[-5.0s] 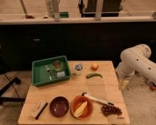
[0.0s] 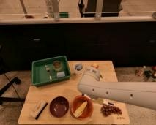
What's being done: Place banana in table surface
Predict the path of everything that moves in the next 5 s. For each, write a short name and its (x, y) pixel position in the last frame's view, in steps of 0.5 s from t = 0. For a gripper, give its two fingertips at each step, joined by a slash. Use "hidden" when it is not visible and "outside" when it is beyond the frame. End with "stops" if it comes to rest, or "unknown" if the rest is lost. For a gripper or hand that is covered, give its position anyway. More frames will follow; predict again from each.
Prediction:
robot's right gripper: (101, 104)/(85, 92) (101, 105)/(85, 93) (99, 106)/(84, 95) (98, 108)/(83, 96) (98, 109)/(83, 97) (98, 109)/(83, 97) (98, 110)/(83, 98) (98, 111)/(84, 99) (99, 113)/(85, 99) (99, 113)/(85, 100) (100, 114)/(85, 101)

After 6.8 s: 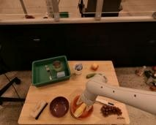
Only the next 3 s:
yellow banana: (80, 110) (80, 109) (81, 108) (81, 107) (81, 106) (81, 106) (81, 105)
robot's right gripper: (88, 111)/(76, 104) (87, 112)/(75, 105) (86, 113)/(76, 107) (82, 111)/(80, 110) (81, 111)/(80, 110) (82, 109)/(80, 108) (82, 105)/(81, 105)

